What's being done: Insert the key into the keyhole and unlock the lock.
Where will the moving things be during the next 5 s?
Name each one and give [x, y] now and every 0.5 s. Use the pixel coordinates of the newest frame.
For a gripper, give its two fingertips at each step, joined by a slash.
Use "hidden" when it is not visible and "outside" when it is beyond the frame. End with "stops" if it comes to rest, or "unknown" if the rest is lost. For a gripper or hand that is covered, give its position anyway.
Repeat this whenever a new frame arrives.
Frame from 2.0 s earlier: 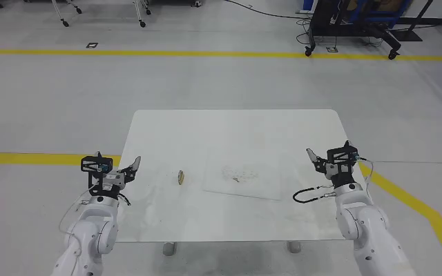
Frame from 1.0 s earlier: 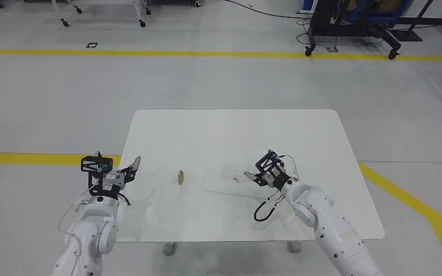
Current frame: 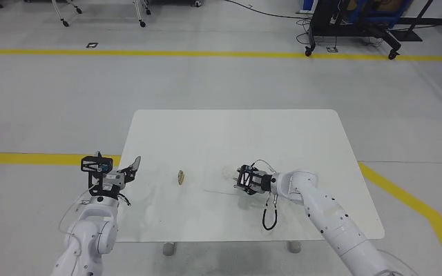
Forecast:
small metal key: [236, 179] hidden [234, 173] [235, 171] [233, 171] [237, 167] [241, 162] [244, 158] [242, 156] [237, 156] [233, 156]
transparent plastic sheet: [244, 172] [244, 172] [242, 167] [242, 164] [240, 164] [244, 161] [246, 162] stops
robot's left gripper: [100, 153]/[144, 158] [100, 153]/[144, 158] [100, 153]/[144, 158] [100, 153]/[144, 158] [166, 130]/[202, 153] [209, 136]/[228, 168] [204, 142]/[221, 172] [166, 116]/[199, 139] [166, 116]/[201, 142] [174, 120]/[202, 135] [199, 134]/[212, 138]
robot's right gripper: [234, 188]/[239, 170] [235, 180]/[235, 178] [234, 175]/[234, 174] [235, 173]/[235, 172] [232, 172]/[232, 171] [238, 167]/[238, 167] [238, 163]/[238, 163] [244, 157]/[244, 157] [242, 158]/[242, 157] [236, 145]/[236, 145] [236, 150]/[236, 150]

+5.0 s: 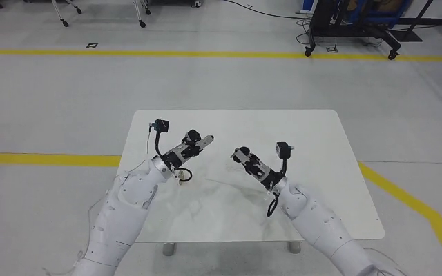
small metal key: [233, 156] [231, 153] [229, 151] [228, 150] [227, 150] [226, 150] [225, 146] [218, 141] [216, 152] [220, 173] [223, 183]
robot's left gripper: [199, 134]/[212, 138] [217, 143]/[223, 146] [223, 148]/[228, 151] [225, 151]/[229, 153] [227, 153]/[228, 154] [225, 152]/[226, 152] [224, 151]/[224, 151] [218, 142]/[218, 142] [215, 165]/[215, 165] [220, 181]/[220, 181] [222, 182]/[222, 182]
robot's right gripper: [236, 150]/[236, 150] [234, 146]/[234, 146] [231, 147]/[231, 147] [228, 148]/[227, 148] [227, 148]/[227, 148] [227, 148]/[227, 148] [230, 148]/[227, 148] [238, 151]/[230, 149] [235, 164]/[234, 160] [224, 177]/[223, 178] [223, 184]/[223, 184]

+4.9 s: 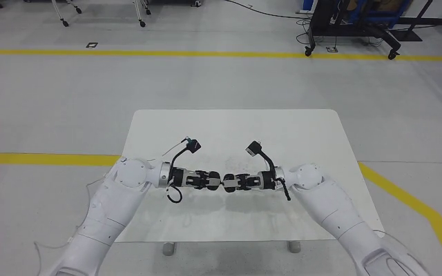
small metal key: [223, 183] [223, 183] [228, 178] [240, 166] [245, 161] [245, 161] [245, 161] [245, 161] [245, 161] [245, 161] [237, 153]
brass padlock: hidden hidden hidden [181, 177] [181, 177] [181, 177] [181, 177] [182, 177] [185, 177] [189, 159] [198, 151]
robot's left gripper: [222, 182]/[222, 182] [221, 182]/[222, 182] [219, 173]/[221, 174] [207, 154]/[214, 156] [168, 144]/[193, 162] [167, 166]/[192, 185] [175, 169]/[189, 179] [178, 173]/[188, 181] [183, 176]/[183, 176] [190, 148]/[190, 148] [196, 149]/[196, 149]
robot's right gripper: [223, 184]/[223, 183] [224, 183]/[224, 183] [225, 181]/[225, 181] [247, 163]/[247, 163] [247, 163]/[247, 163] [247, 163]/[247, 163] [247, 163]/[247, 163] [247, 163]/[247, 163] [247, 163]/[247, 163] [247, 163]/[247, 163] [244, 158]/[244, 158]

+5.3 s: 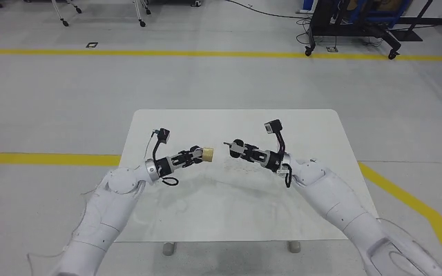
small metal key: [229, 144] [214, 139] [202, 139] [204, 140] [207, 141] [209, 141] [209, 140] [207, 139] [207, 137] [204, 134] [201, 132]
brass padlock: [205, 155] [198, 149] [189, 146] [192, 142] [195, 138] [199, 134] [198, 131] [198, 132] [198, 133] [197, 132] [195, 130]
robot's left gripper: [204, 151]/[204, 151] [204, 150]/[204, 150] [192, 138]/[192, 138] [196, 135]/[196, 135] [197, 130]/[197, 130] [201, 129]/[201, 129] [199, 126]/[199, 126] [199, 126]/[199, 126] [200, 128]/[200, 128] [202, 129]/[202, 129] [194, 125]/[194, 125]
robot's right gripper: [230, 146]/[230, 146] [211, 133]/[211, 133] [204, 141]/[204, 141] [207, 140]/[207, 140] [210, 148]/[210, 148] [210, 142]/[210, 143] [210, 142]/[211, 142] [207, 140]/[208, 141] [207, 138]/[207, 138] [205, 137]/[205, 137] [207, 126]/[210, 141]

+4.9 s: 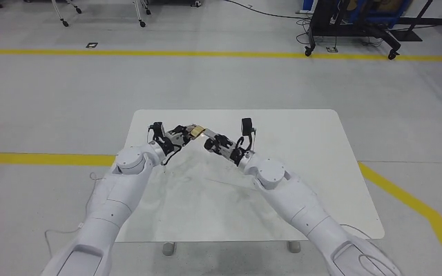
small metal key: [202, 132] [198, 132] [199, 134] [200, 135] [200, 133] [202, 135] [202, 137] [206, 130] [208, 128] [200, 144] [218, 163]
brass padlock: [195, 130] [193, 130] [195, 134] [195, 134] [195, 128] [197, 131] [198, 132] [199, 126] [200, 123] [200, 135] [216, 154]
robot's left gripper: [197, 126]/[197, 126] [200, 130]/[200, 130] [200, 129]/[200, 128] [201, 129]/[201, 128] [198, 123]/[198, 123] [201, 125]/[201, 125] [202, 127]/[202, 126] [204, 125]/[204, 125] [196, 115]/[196, 115] [205, 123]/[205, 123] [226, 158]/[227, 158]
robot's right gripper: [205, 129]/[207, 141] [217, 116]/[206, 132] [199, 123]/[199, 125] [201, 127]/[201, 127] [208, 124]/[203, 136] [208, 130]/[202, 142] [204, 135]/[202, 139] [205, 132]/[204, 133] [211, 123]/[210, 123] [258, 91]/[230, 112] [317, 70]/[271, 97]

